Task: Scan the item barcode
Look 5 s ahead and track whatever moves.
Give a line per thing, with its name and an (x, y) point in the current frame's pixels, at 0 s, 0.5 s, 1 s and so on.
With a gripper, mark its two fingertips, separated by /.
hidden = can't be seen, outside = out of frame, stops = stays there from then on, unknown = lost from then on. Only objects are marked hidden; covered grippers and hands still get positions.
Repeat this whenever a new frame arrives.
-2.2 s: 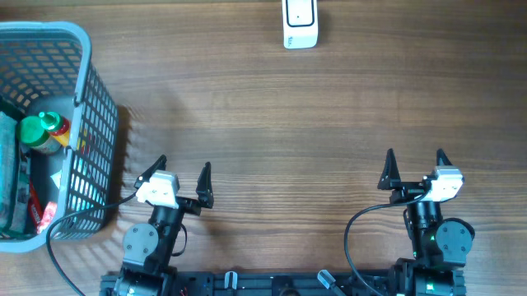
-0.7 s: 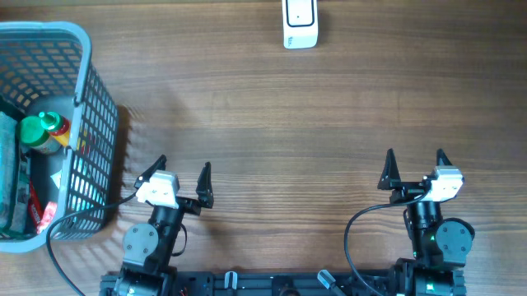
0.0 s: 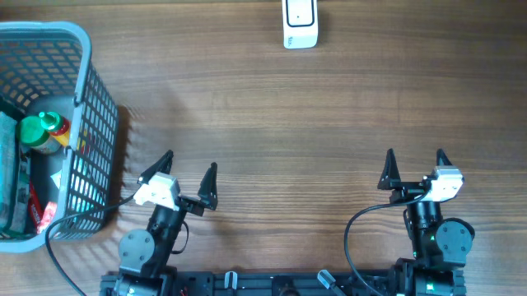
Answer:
red and yellow sauce bottle with green cap: (58, 128) (58, 128) hidden hidden (58, 128) (58, 128) (58, 128) (58, 128) (53, 83) (75, 47) (211, 89)
robot's left gripper: (172, 151)/(214, 163) (184, 147)/(224, 171) (157, 97)/(207, 105) (38, 62)/(75, 18) (32, 126)/(45, 79) (49, 137)/(64, 96) (51, 138)/(66, 101) (59, 136)/(66, 118) (20, 103)/(25, 81) (73, 45)/(80, 23) (198, 84)/(216, 75)

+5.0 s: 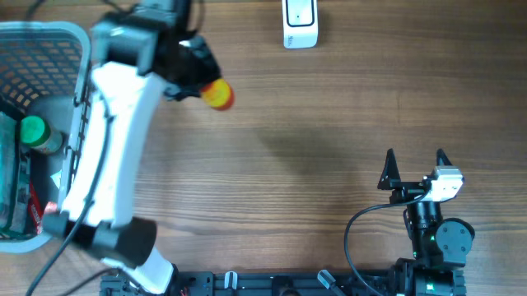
red and yellow sauce bottle with green cap: (211, 89) (245, 105) (279, 120) (286, 123) stops
jar with green lid: (40, 135) (40, 135) (40, 135) (40, 135) hidden (40, 135) (40, 135) (40, 135) (30, 96) (54, 50) (186, 85)
green 3M gloves package: (10, 171) (10, 171) (10, 171) (10, 171) hidden (10, 171) hidden hidden hidden (38, 173) (38, 173)
robot's left gripper: (198, 84)/(216, 75) (262, 106)/(279, 103) (279, 115)/(298, 114) (267, 117)/(308, 115) (192, 53)/(242, 37) outside/(4, 89) (32, 149)/(40, 107) (34, 150)/(43, 112) (43, 142)/(48, 117) (33, 58)/(42, 27) (209, 84)/(235, 72)

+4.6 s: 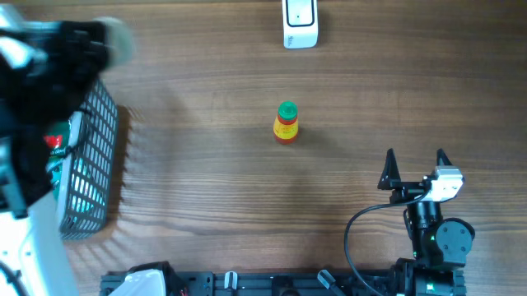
jar with green lid: (107, 44) (206, 95) (235, 115) (242, 122) (242, 122) (242, 122) (242, 122) hidden hidden hidden (242, 122)
green 3M gloves package: (38, 173) (38, 173) (38, 173) (38, 173) (38, 173) (38, 173) (38, 172) (78, 160) (144, 144) (211, 127) (247, 153)
robot's left gripper: (87, 57)/(104, 30) (214, 95)/(238, 84) (234, 130)/(252, 108) (135, 70)/(158, 22) (19, 179)/outside (72, 191)/(44, 162) (73, 191)/(45, 163) (57, 179)/(47, 167) (0, 124)/(0, 124) (188, 98)/(188, 98) (233, 167)/(234, 166)

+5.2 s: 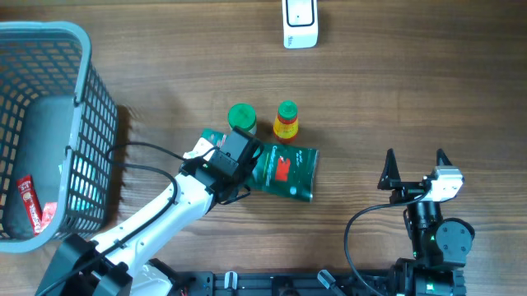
light teal wipes pack: (77, 186) (77, 186) (77, 186) (77, 186) (77, 186) (77, 186) (77, 186) (77, 186) (96, 164) (129, 127) (161, 91)
robot's left gripper: (234, 178)/(246, 160) (239, 147)/(257, 111) (229, 132)/(251, 98) (131, 73)/(147, 29) (7, 93)/(3, 37) (43, 152)/(33, 109) (82, 175)/(76, 142) (90, 188)/(90, 155) (88, 172)/(88, 172) (14, 101)/(14, 100) (99, 54)/(99, 53)

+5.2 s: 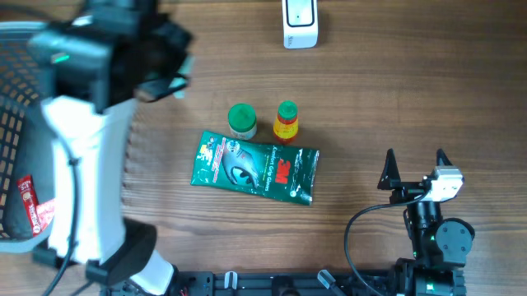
light teal wipes pack: (175, 76) (339, 66) hidden (349, 129) stops
small pink and white packet: (52, 213) (52, 213) (52, 213) (52, 213) (52, 213) (52, 213) (52, 213) (52, 213) (52, 213) hidden (26, 177)
robot's left gripper: (182, 53)/(182, 53) (366, 66)/(367, 66) (357, 117)/(357, 117) (354, 123)/(361, 123) (340, 95)/(385, 88) (181, 15)/outside outside (49, 200)/(46, 160) (52, 207)/(51, 175) (64, 221)/(62, 195) (47, 190)/(47, 188)

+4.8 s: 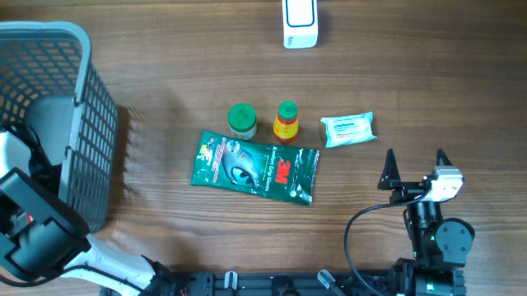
small pink and white packet: hidden (63, 144) (120, 95) hidden (245, 155) stops
red stick sachet: (30, 205) hidden hidden (30, 205) (30, 205) hidden (30, 205) (32, 205) (37, 205) (42, 205) (49, 165)
robot's left gripper: (63, 211)/(63, 210) (4, 108)/(4, 106) (178, 99)/(179, 98) (234, 144)/(237, 141) (220, 121)/(255, 92) (16, 133)/(28, 74) outside (8, 195)/(39, 161) (15, 208)/(50, 179) (28, 200)/(44, 185) (50, 162)/(50, 161)

